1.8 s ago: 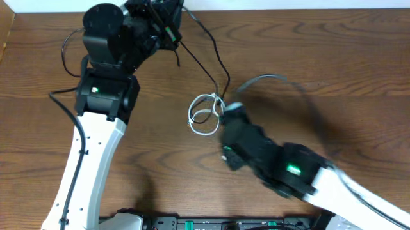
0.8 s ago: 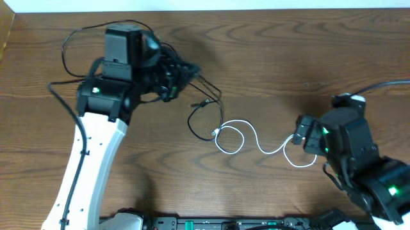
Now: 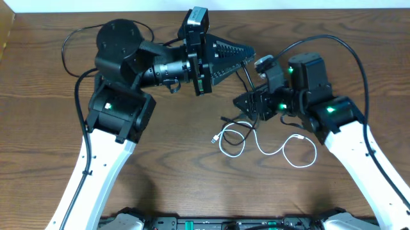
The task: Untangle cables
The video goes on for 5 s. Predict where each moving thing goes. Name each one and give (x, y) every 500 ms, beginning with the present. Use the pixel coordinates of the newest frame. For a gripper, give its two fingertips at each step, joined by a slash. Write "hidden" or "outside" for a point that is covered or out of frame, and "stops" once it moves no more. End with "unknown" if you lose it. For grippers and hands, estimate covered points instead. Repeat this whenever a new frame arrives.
black USB cable: (242, 107) (238, 102) (270, 96) (302, 91) (259, 98) (249, 106) (239, 110) (238, 102) (240, 90) (239, 67) (210, 58)
robot's left gripper: (252, 54)/(252, 52) (252, 56)/(252, 54) (228, 88)/(241, 66) (220, 74)/(235, 51) (234, 69)/(241, 38) (231, 80)/(238, 46) (241, 80)/(245, 53) (243, 68)/(243, 65) (248, 48)/(248, 47) outside outside
robot's right gripper: (234, 101)/(250, 92) (239, 90)/(239, 90) (309, 58)/(309, 58) (316, 48)/(316, 48) (266, 75)/(266, 75) (259, 96)/(259, 96) (242, 100)/(242, 100) (242, 99)/(242, 99) (242, 114)/(242, 87) (257, 108)/(276, 100) (266, 114)/(292, 110)

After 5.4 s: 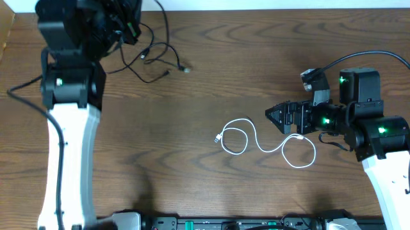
black USB cable: (153, 49) (145, 57) (103, 82) (69, 101) (52, 110) (44, 113) stops
robot's left gripper: outside (125, 12)/(125, 11) (64, 49)/(63, 47) (47, 74)/(47, 73) (8, 102)/(11, 94) (21, 111)/(34, 94) (109, 96)/(121, 83) (208, 110)/(225, 109) (228, 122)/(256, 122) (254, 141)/(279, 134) (257, 153)/(276, 138)
robot's right gripper: (266, 113)/(293, 108) (266, 114)/(292, 109) (265, 113)/(292, 108) (267, 112)/(294, 108) (268, 111)/(296, 107) (269, 112)/(296, 108) (266, 111)/(293, 112) (306, 109)/(332, 123) (339, 111)/(366, 131) (338, 114)/(365, 135) (338, 115)/(365, 135)

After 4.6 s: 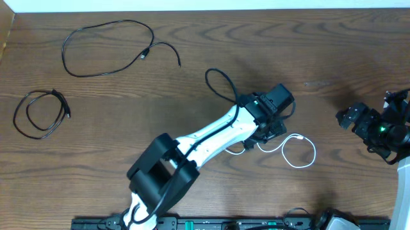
white USB cable: (264, 142) (265, 142) (266, 141) (266, 141) (266, 141) (266, 141) (239, 113) (206, 78) (156, 91) (106, 103) (70, 109)
robot's left gripper: (254, 142)/(277, 132) (259, 156)/(277, 140) (258, 158)/(273, 142) (260, 154)/(273, 139) (261, 154)/(272, 139) (266, 151)/(266, 150) (263, 116)/(264, 116) (190, 63)/(191, 62) (65, 80)/(66, 79) (20, 113)/(20, 111) (33, 107)/(34, 105)
robot's right gripper: (338, 115)/(365, 135) (338, 115)/(365, 135) (338, 115)/(365, 136) (354, 110)/(378, 135) (363, 117)/(385, 144) stops

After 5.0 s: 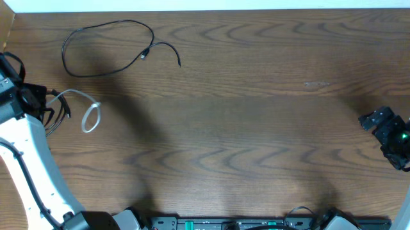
white USB cable: (69, 109) (84, 113) (100, 117) (110, 114) (118, 108) (119, 106) (118, 105) (118, 105) (117, 105) stops
robot's left gripper: (31, 108)/(31, 107) (46, 131)/(46, 130) (80, 127)/(80, 126) (102, 92)/(102, 91) (110, 101)/(115, 90) (112, 102)/(121, 87) (139, 108)/(156, 102) (152, 113)/(169, 113) (155, 112)/(158, 112) (151, 111)/(152, 111) (129, 103)/(141, 98)

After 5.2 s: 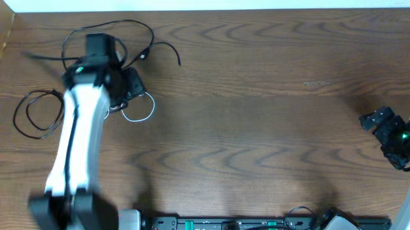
robot's left gripper: (125, 94)/(141, 86) (118, 141)/(138, 133) (110, 158)/(143, 146) stops
robot's right gripper: (362, 118)/(384, 146) (359, 116)/(379, 144) (304, 132)/(326, 142) (296, 182)/(327, 186) (309, 179)/(346, 182) (298, 156)/(336, 142) (307, 130)/(345, 127) stops

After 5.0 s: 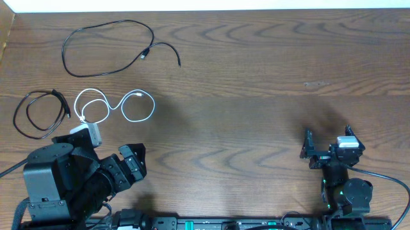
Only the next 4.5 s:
robot's left gripper: (110, 158)/(143, 146) (115, 149)/(148, 142) (127, 145)/(161, 151) (134, 137)/(166, 146) (128, 129)/(161, 134) (113, 133)/(145, 127) stops

